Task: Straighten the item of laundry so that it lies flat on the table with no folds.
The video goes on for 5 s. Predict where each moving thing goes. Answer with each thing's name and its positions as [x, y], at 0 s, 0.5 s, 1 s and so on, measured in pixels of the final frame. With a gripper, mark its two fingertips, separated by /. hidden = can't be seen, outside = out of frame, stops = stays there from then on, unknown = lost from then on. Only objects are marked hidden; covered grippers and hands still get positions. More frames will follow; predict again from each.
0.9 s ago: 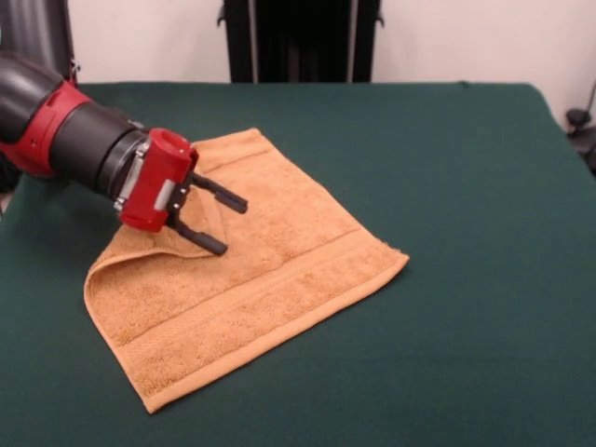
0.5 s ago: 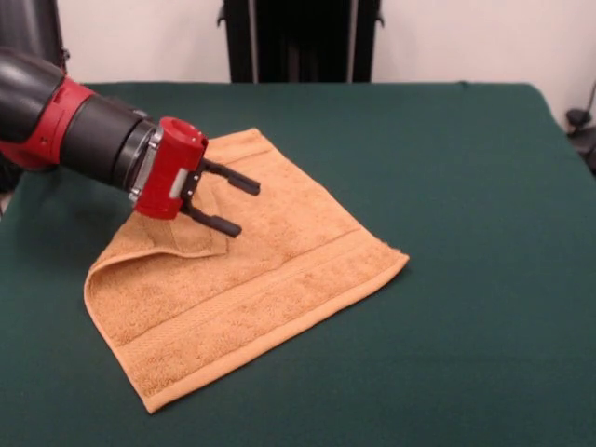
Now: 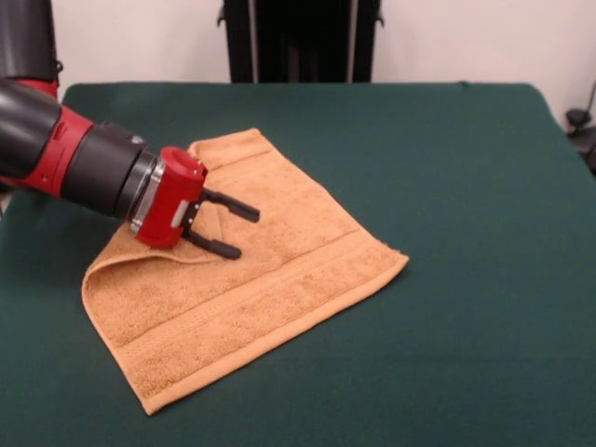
orange towel: [229, 267] [228, 269] [226, 269] [223, 268] [221, 268] [218, 268] [208, 264] [198, 257] [181, 242] [164, 229] [162, 228]
gripper: [258, 223]/[243, 252] [255, 241]/[241, 271] [250, 241]/[235, 270] [225, 238]/[209, 266] [206, 242]/[190, 269] [201, 241]/[186, 268] [166, 229]/[153, 256] [140, 215]/[129, 240] [114, 177]/[104, 201] [87, 108]/[80, 130] [42, 27]/[41, 50]

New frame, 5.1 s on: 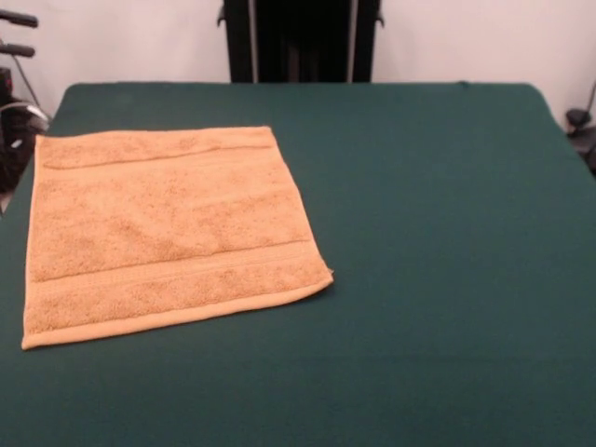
gripper: [34, 25]/[33, 48] [12, 53]/[8, 75] [13, 156]/outside [47, 234]/[26, 243] [73, 253]/[49, 261] [75, 252]/[51, 260] [77, 254]/[54, 262] [78, 267]/[55, 277] [83, 295]/[60, 315] [113, 263]/[93, 286] [115, 264]/[95, 286]

